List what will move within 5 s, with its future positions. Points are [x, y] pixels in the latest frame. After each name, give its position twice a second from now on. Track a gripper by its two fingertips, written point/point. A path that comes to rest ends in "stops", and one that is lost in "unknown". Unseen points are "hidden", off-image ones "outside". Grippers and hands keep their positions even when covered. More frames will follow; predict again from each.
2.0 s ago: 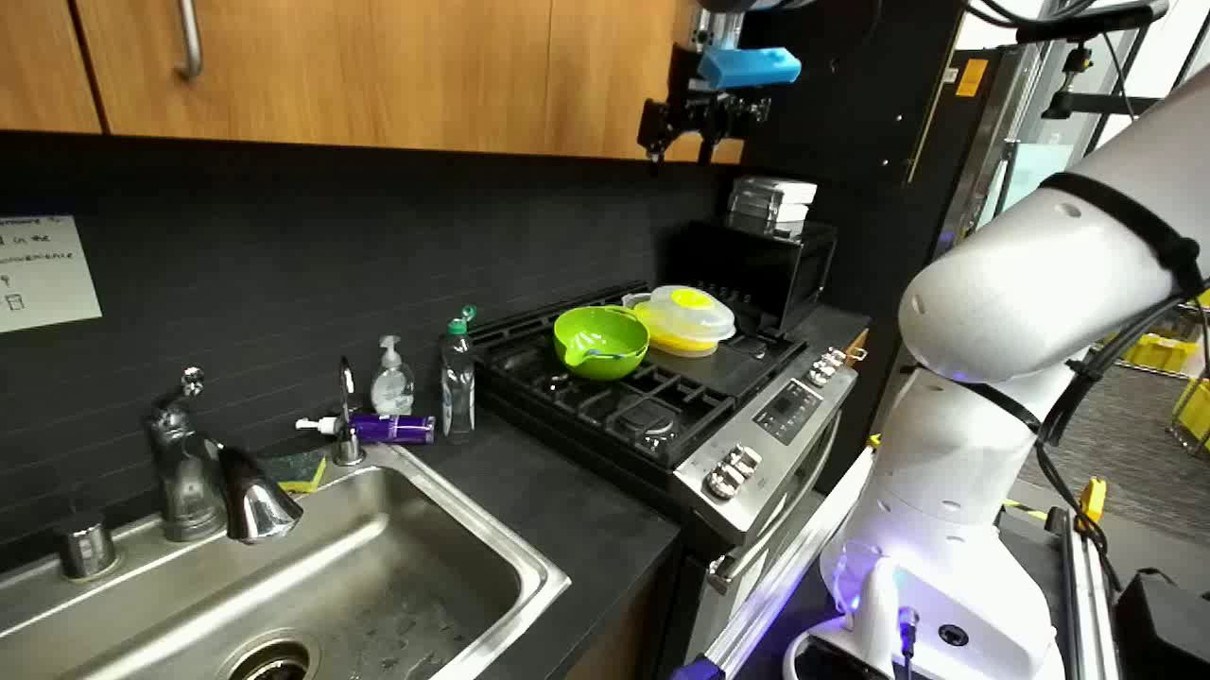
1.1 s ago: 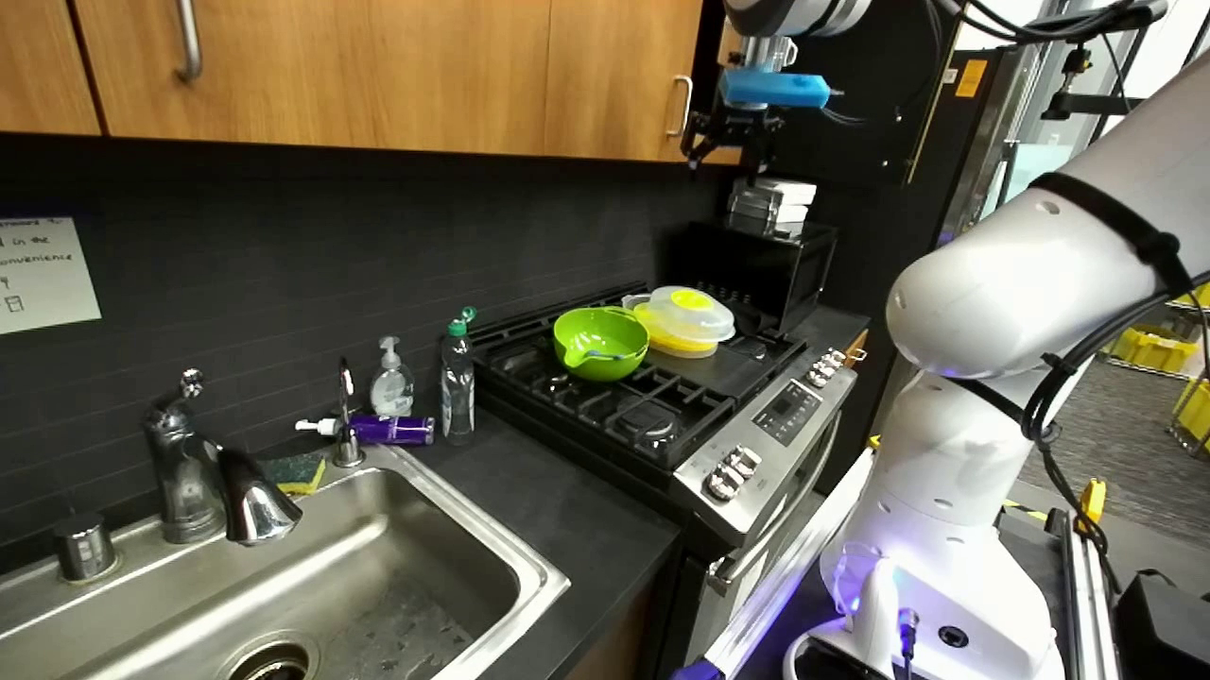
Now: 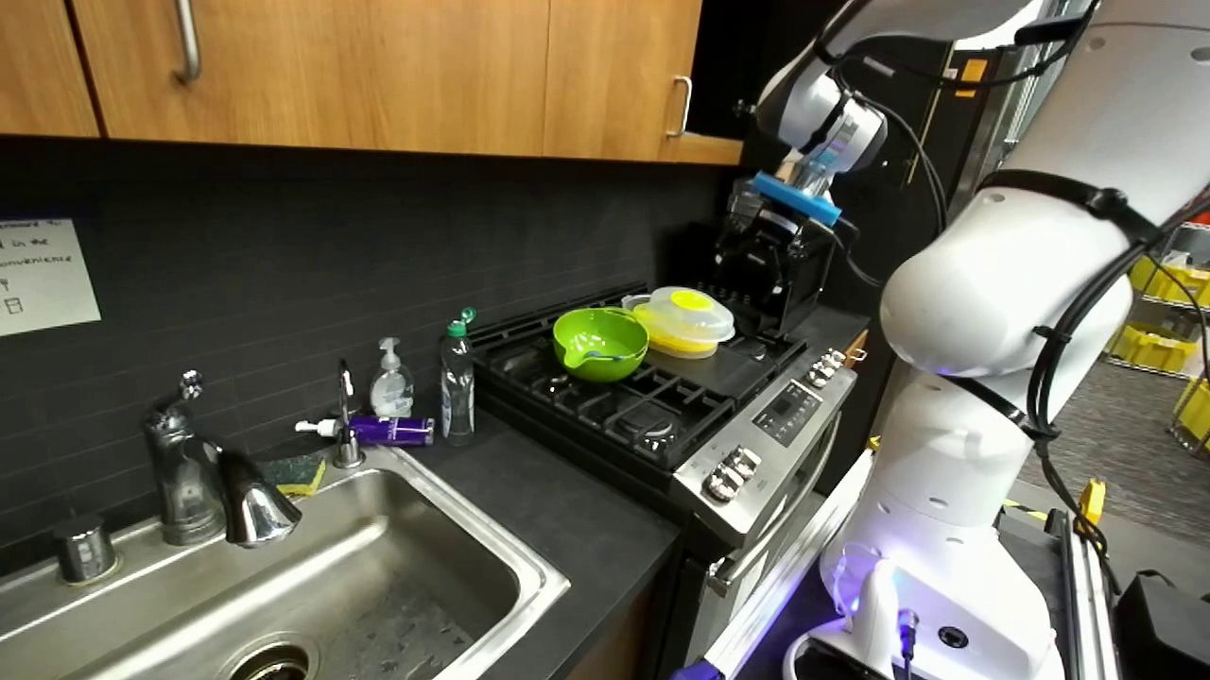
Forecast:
gripper: [761, 304]/[717, 280] [758, 320]/[716, 297] [757, 318]/[714, 294] [743, 263]/[712, 231] [752, 256]/[737, 223] [741, 302]/[725, 279] [758, 299]/[750, 271] [757, 292]/[760, 259] [753, 298]/[748, 265] [790, 303]/[767, 270] [817, 290]/[780, 261]

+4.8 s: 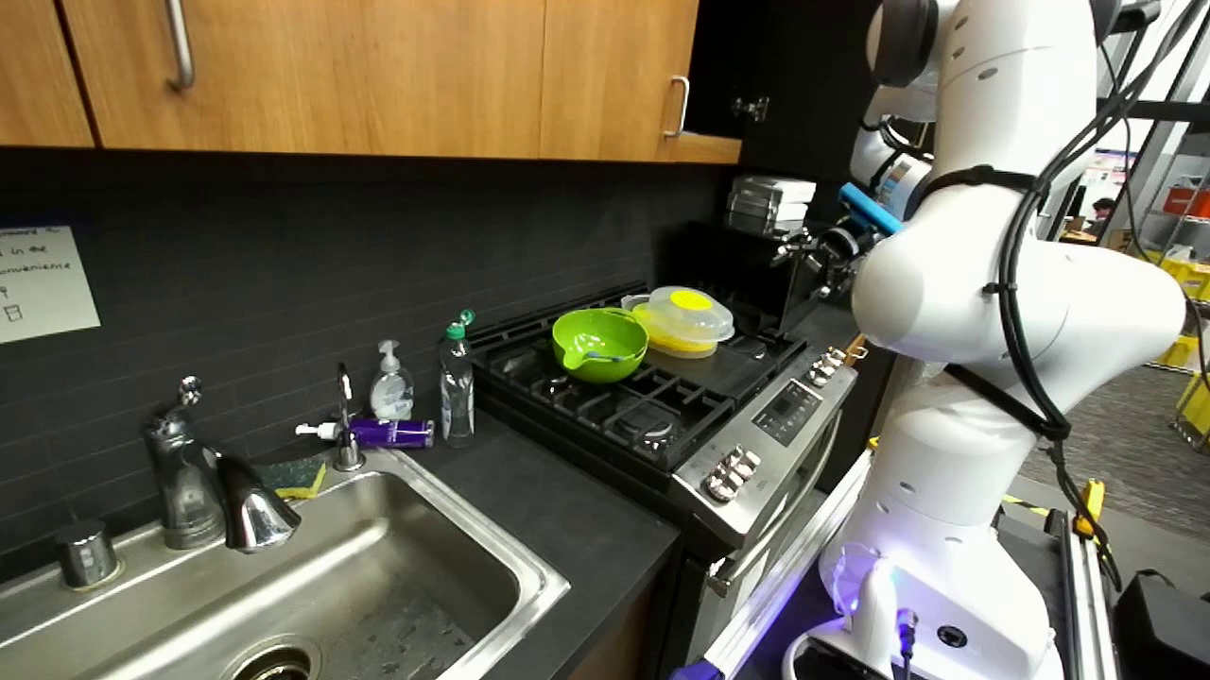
gripper: [807, 297]/[774, 266] [817, 289]/[779, 261] [819, 297]/[780, 269] [791, 276]/[765, 241] [778, 265]/[765, 225] [766, 303]/[753, 263] [760, 312]/[747, 274] [748, 316]/[733, 281] [752, 312]/[736, 277] [749, 309]/[733, 275] [740, 314]/[724, 281]

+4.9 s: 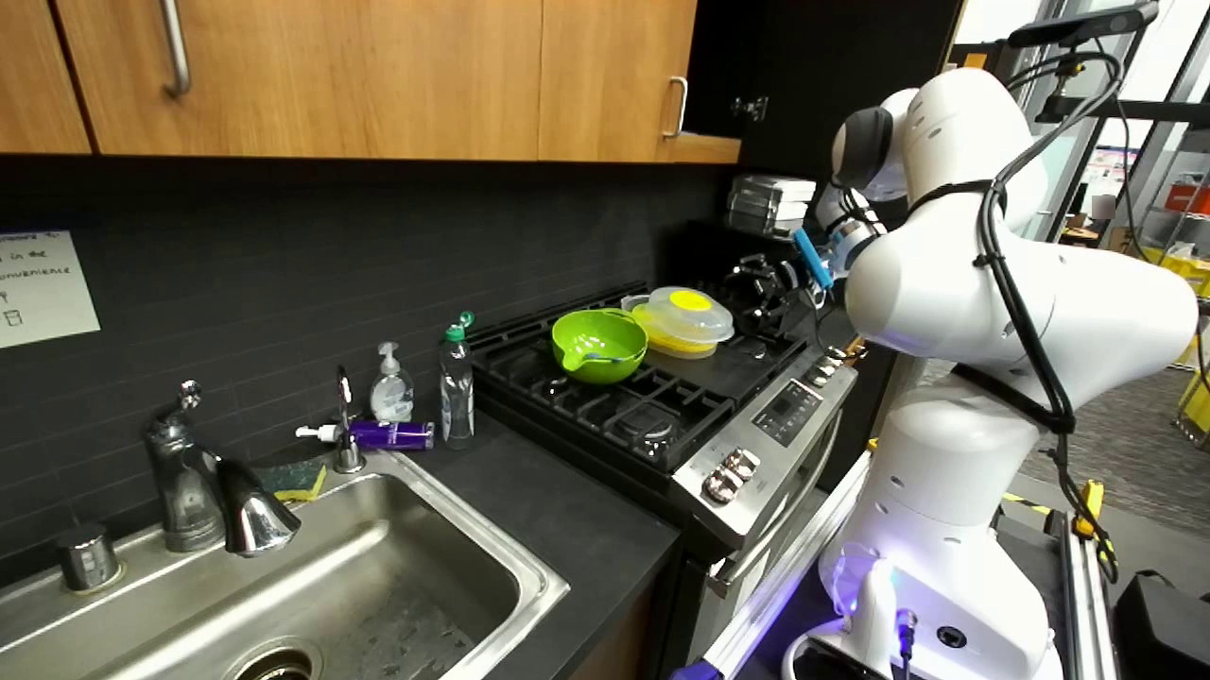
gripper: [744, 313]/[727, 280] [715, 316]/[708, 285] [716, 313]/[714, 283] [729, 325]/[720, 293] [744, 322]/[727, 290] [741, 325]/[724, 292] [750, 333]/[736, 301] [798, 315]/[781, 282] [842, 290]/[823, 253] [850, 264]/[818, 225] [810, 247]/[770, 213]

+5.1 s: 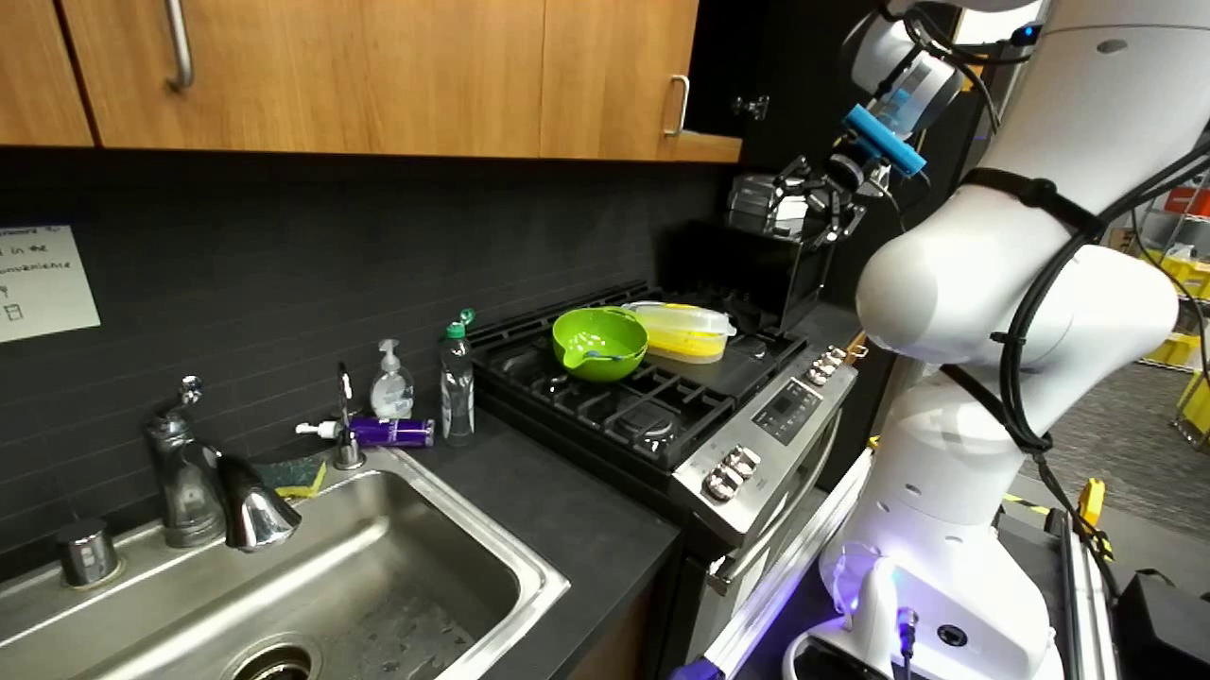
gripper: [812, 248]/[772, 214] [786, 235]/[737, 216] [752, 252]/[704, 242] [734, 310]/[689, 302] [722, 316]/[681, 305] [706, 327]/[677, 314] [707, 339]/[686, 326] [704, 333]/[688, 319] [684, 313]/[667, 296] [677, 274]/[668, 248] [713, 290]/[711, 263]

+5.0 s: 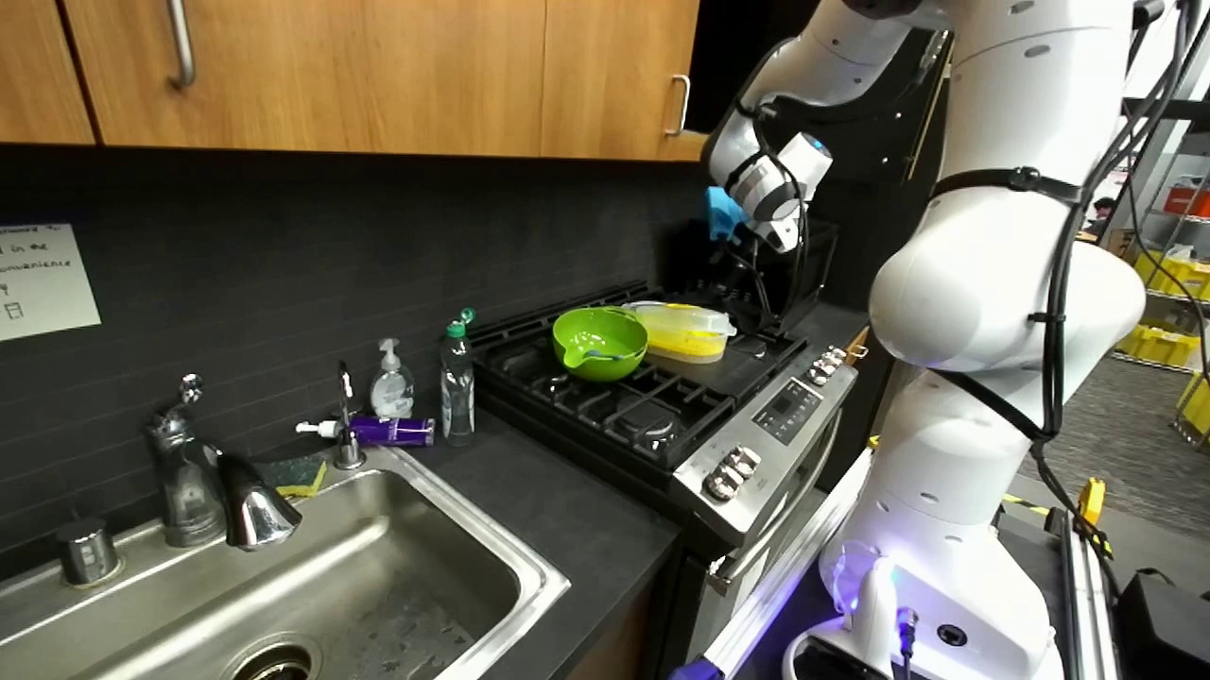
gripper: [713, 290]/[711, 263] [736, 305]/[735, 277] [734, 311]/[735, 286] [726, 316]/[731, 292] [719, 327]/[726, 305] [718, 328]/[724, 305] [720, 318]/[725, 293] [718, 329]/[722, 304] [714, 334]/[717, 309] stops

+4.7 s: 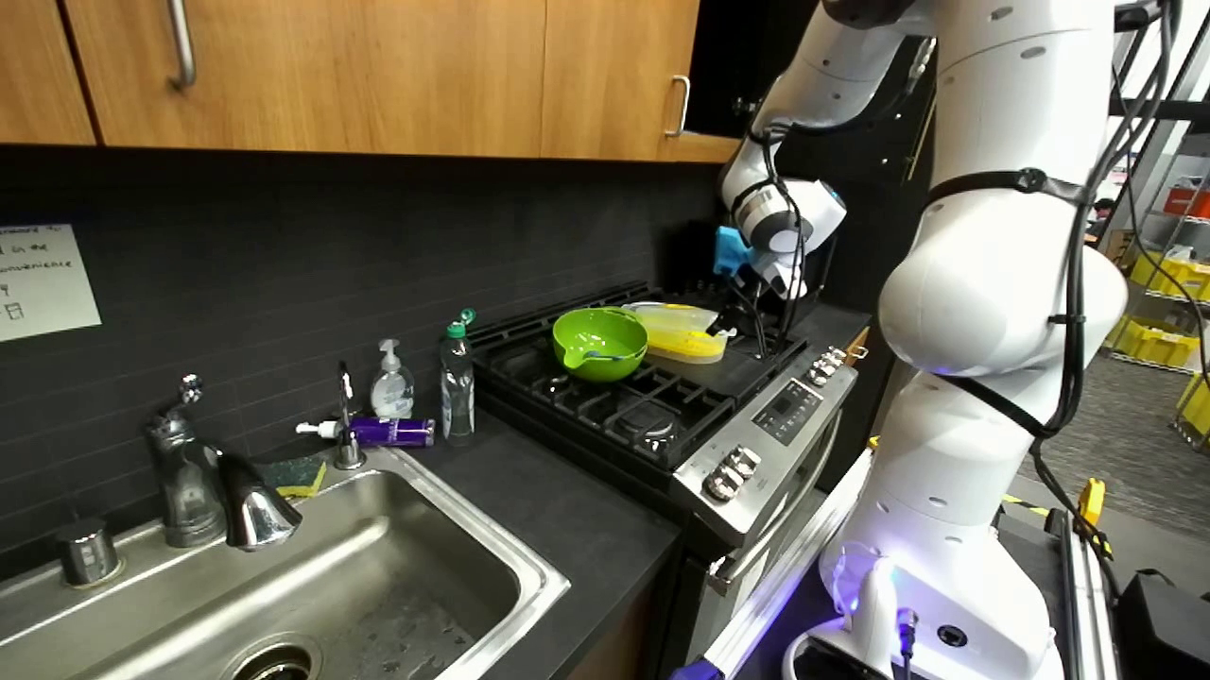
clear plastic lid with yellow center: [675, 317] [675, 316] [675, 316] [671, 312] [667, 309] [664, 308] [664, 308] stops

